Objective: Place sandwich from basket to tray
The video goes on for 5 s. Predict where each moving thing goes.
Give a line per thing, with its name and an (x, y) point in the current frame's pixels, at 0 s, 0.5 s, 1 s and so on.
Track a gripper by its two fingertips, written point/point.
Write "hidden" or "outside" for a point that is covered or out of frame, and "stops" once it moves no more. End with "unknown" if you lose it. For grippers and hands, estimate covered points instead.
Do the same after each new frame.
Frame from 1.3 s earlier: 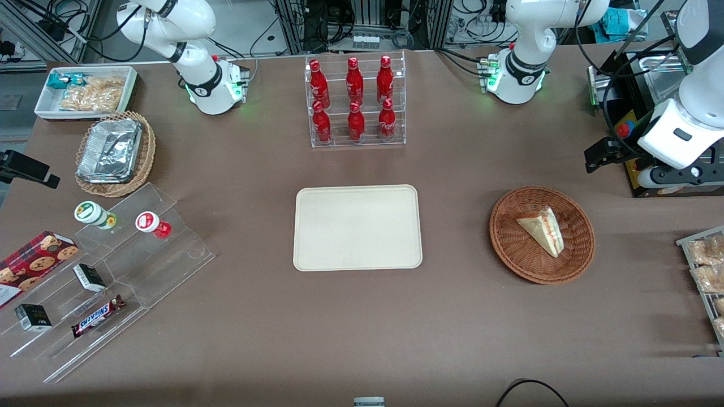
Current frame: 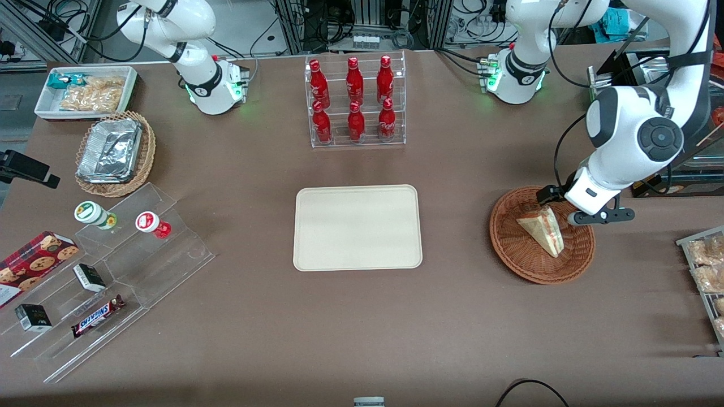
triangular sandwich: (543, 231) (543, 231) (543, 231) (543, 231) (539, 231) (499, 227) (424, 229) (377, 228) (358, 226) stops
robot gripper: (561, 219)/(577, 220) (554, 225)/(568, 220) (546, 231)/(560, 220) (543, 236)/(555, 226) (538, 234)/(550, 228) (494, 228)/(507, 227) (417, 232)/(430, 232) (370, 231)/(384, 231) (351, 230)/(366, 230) (347, 230)/(364, 230) (364, 228)/(383, 228)

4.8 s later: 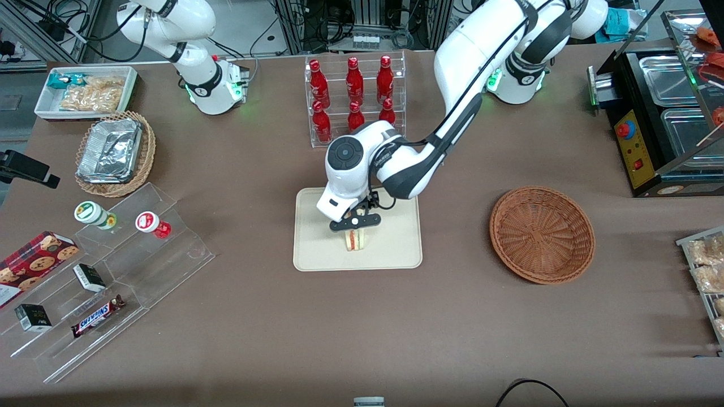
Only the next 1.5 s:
robot gripper: (345, 230)/(364, 230) (402, 225)/(420, 225) (459, 221)/(477, 221) (505, 217)/(521, 217)

